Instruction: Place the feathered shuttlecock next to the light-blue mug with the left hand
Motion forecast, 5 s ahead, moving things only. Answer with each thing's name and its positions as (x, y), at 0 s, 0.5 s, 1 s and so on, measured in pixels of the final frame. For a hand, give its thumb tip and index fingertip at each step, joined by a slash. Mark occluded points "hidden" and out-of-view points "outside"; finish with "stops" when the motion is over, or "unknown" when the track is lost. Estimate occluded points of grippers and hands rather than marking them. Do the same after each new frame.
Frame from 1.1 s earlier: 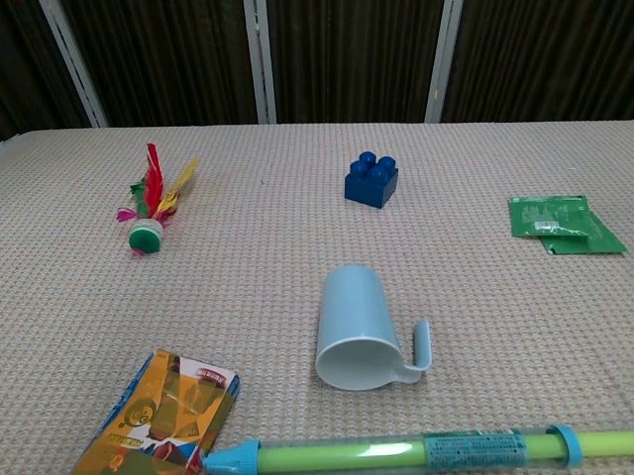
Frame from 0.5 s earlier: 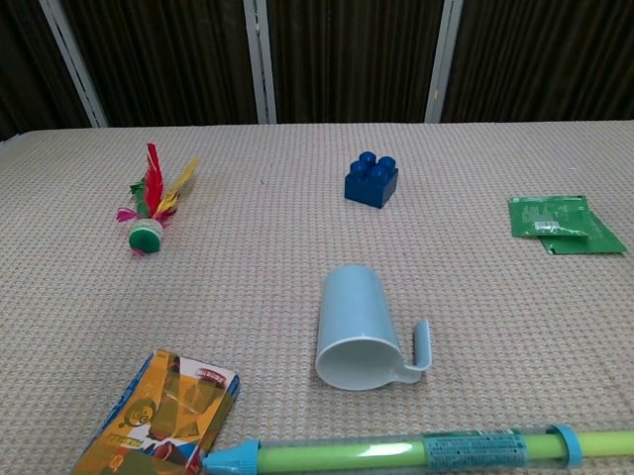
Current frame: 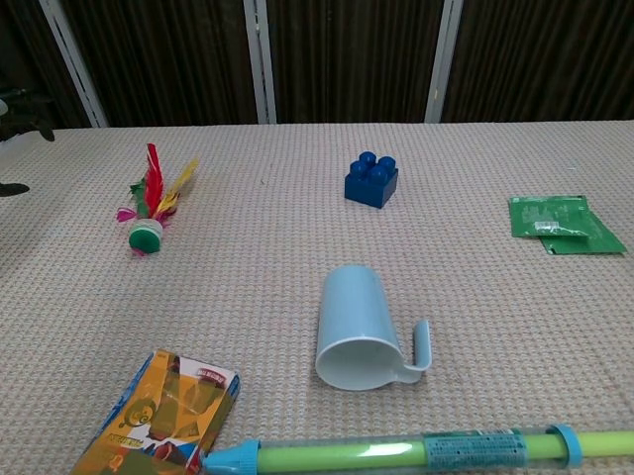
feathered shuttlecock: (153, 206) (153, 206) (153, 206) (153, 207) (157, 207) (168, 168) (183, 163) (169, 160) (163, 205) (186, 254) (234, 264)
left robot hand: (29, 188)/(52, 140) (94, 194)/(120, 148) (141, 188)/(164, 148) (143, 199)/(164, 167) (142, 199)/(147, 186) (146, 157)/(148, 144) (158, 149)/(161, 137) (142, 145)/(148, 132) (141, 184)/(144, 171) (169, 231)/(172, 218) (216, 237)/(218, 224)

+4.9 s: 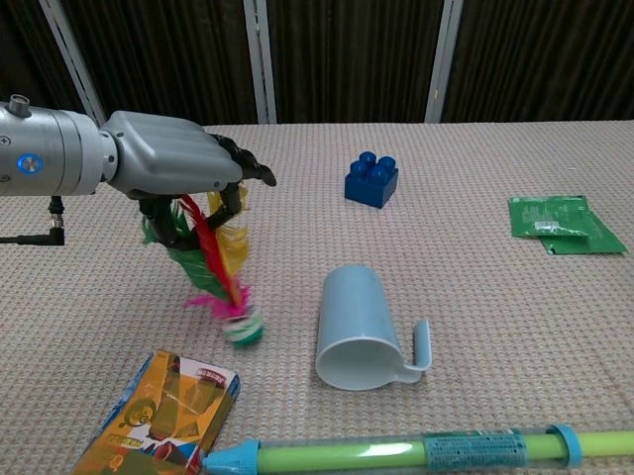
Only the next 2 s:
feathered shuttlecock: (215, 264) (281, 268) (303, 276) (304, 288) (303, 291)
left robot hand: (201, 240)/(206, 227) (269, 226)/(262, 214) (328, 213)/(314, 205) (293, 170)/(365, 56) outside

